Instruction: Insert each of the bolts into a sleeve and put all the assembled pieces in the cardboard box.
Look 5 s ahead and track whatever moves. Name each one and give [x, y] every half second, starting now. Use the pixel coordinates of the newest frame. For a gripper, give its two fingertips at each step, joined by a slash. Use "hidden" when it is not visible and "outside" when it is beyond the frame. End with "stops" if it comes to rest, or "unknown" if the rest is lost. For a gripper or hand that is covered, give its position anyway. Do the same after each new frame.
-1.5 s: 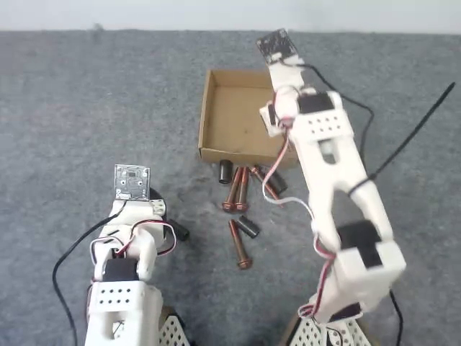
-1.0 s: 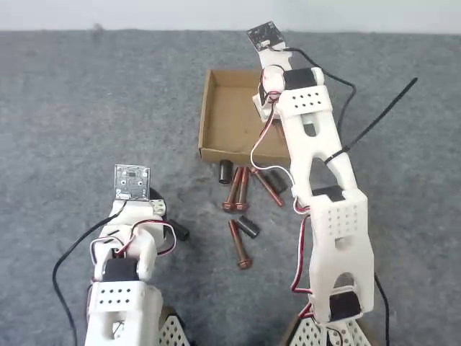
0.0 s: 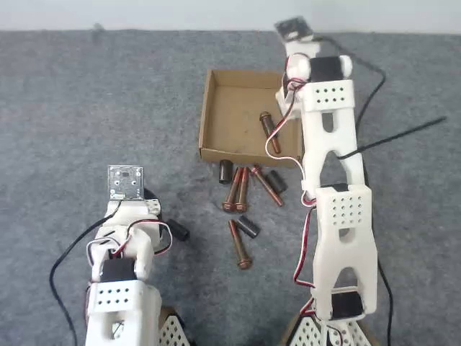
copper bolt: [270, 132] [265, 134] [259, 136] stops
black sleeve: [269, 128] [263, 130] [257, 131] hidden hidden hidden hidden [254, 132] stops
right gripper: [286, 125]/[310, 121] [283, 150]/[307, 146] [281, 176]/[304, 170] [276, 186]/[298, 179] [271, 186]/[291, 176] [267, 187]/[286, 174] [269, 190]/[287, 177] [271, 186]/[286, 175] [273, 182]/[285, 174] [290, 191]/[302, 184] [307, 199]/[319, 193]

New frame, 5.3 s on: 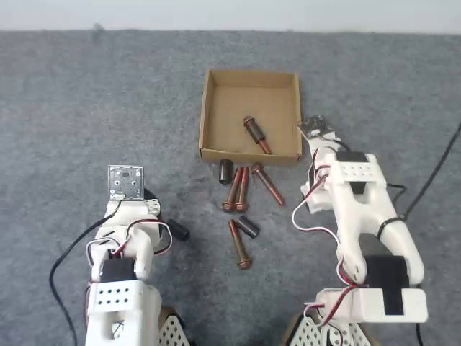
left gripper: [139, 190]/[145, 189] [139, 190]/[145, 189] [139, 190]/[145, 189] [133, 190]/[139, 190] [127, 191]/[133, 190] [138, 165]/[145, 164] [181, 145]/[189, 144] [223, 156]/[235, 152] [233, 168]/[250, 160] [248, 179]/[265, 170] [256, 182]/[271, 174]

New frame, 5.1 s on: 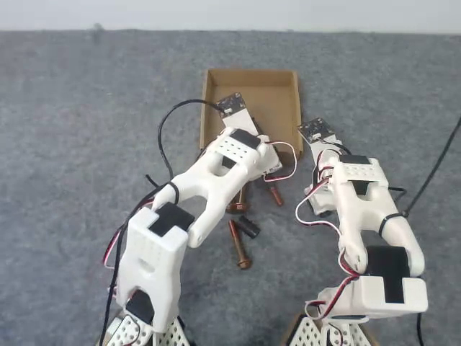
copper bolt: [270, 185] [270, 185] [269, 186] [262, 195] [260, 203] hidden hidden hidden hidden hidden hidden
left gripper: [257, 182]/[272, 174] [262, 180]/[272, 176] [262, 181]/[271, 178] [258, 187]/[267, 187] [247, 191]/[257, 192] [198, 178]/[207, 178] [152, 170]/[162, 169] [134, 175]/[143, 173] stops
right gripper: [319, 205]/[331, 199] [319, 205]/[331, 199] [319, 205]/[331, 199] [319, 205]/[331, 199] [319, 205]/[331, 199] [320, 205]/[331, 199] [320, 204]/[332, 198] [325, 172]/[338, 169] [332, 109]/[345, 107] [330, 72]/[344, 71] [330, 71]/[344, 71]

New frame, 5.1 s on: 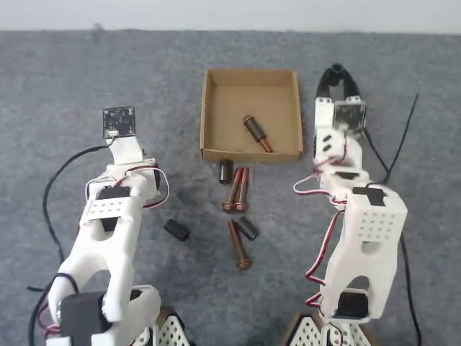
black sleeve: [336, 70] [328, 115] [317, 148] [289, 159] [261, 169] [239, 178] [239, 180] [238, 182] [239, 181] stops
copper bolt: hidden hidden hidden hidden hidden hidden hidden [174, 110] [195, 107] [221, 128] [223, 141]
left gripper: [134, 175]/[143, 174] [134, 175]/[143, 174] [134, 175]/[143, 174] [134, 175]/[143, 174] [134, 175]/[143, 174] [137, 169]/[146, 168] [153, 138]/[162, 137] [168, 111]/[179, 111] [189, 106]/[200, 107] [216, 128]/[226, 130] [218, 142]/[228, 144]
right gripper: [330, 71]/[344, 71] [321, 116]/[335, 115] [310, 150]/[324, 149] [282, 162]/[296, 158] [255, 174]/[269, 168] [233, 183]/[246, 176] [232, 185]/[246, 178] [232, 187]/[246, 180] [233, 186]/[246, 179] stops

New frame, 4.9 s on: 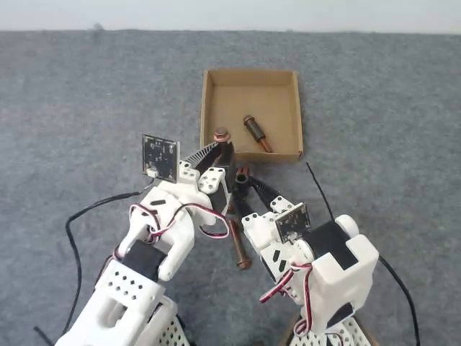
copper bolt: [223, 142] [223, 138] [230, 138] [242, 142] [242, 145] [243, 148] [241, 147] [234, 144] [234, 144] [240, 146] [243, 137]
left gripper: [218, 143]/[228, 145] [218, 137]/[229, 139] [225, 136]/[236, 139] [237, 141]/[247, 144] [237, 144]/[247, 147] [238, 147]/[248, 150] [236, 146]/[246, 149] [228, 143]/[239, 145] [229, 143]/[239, 145] [235, 145]/[245, 147] [237, 136]/[248, 138]

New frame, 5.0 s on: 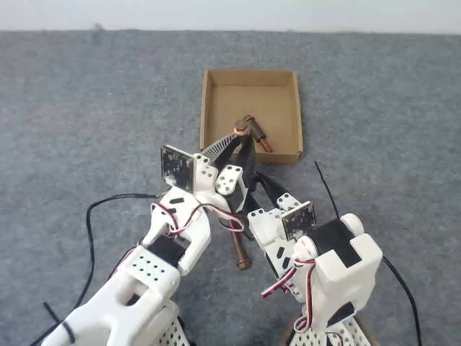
black sleeve: [250, 177] hidden hidden hidden hidden hidden [254, 174] hidden hidden [261, 174] [261, 174]
copper bolt: [243, 137] [245, 138] [247, 142] [248, 147] [249, 149] [248, 151] [250, 154] [254, 158] [259, 161] [260, 171] [260, 173]
left gripper: [237, 136]/[248, 138] [240, 137]/[251, 139] [242, 141]/[252, 143] [243, 145]/[253, 148] [243, 148]/[254, 151] [243, 150]/[253, 152] [245, 154]/[255, 156] [249, 158]/[259, 160] [254, 161]/[264, 164] [251, 160]/[268, 170] [248, 164]/[267, 174]
right gripper: [243, 182]/[257, 174] [243, 182]/[257, 174] [245, 181]/[258, 174] [247, 179]/[260, 173] [248, 179]/[261, 172] [248, 179]/[261, 172] [249, 178]/[262, 172] [251, 178]/[265, 171] [254, 177]/[267, 171] stops

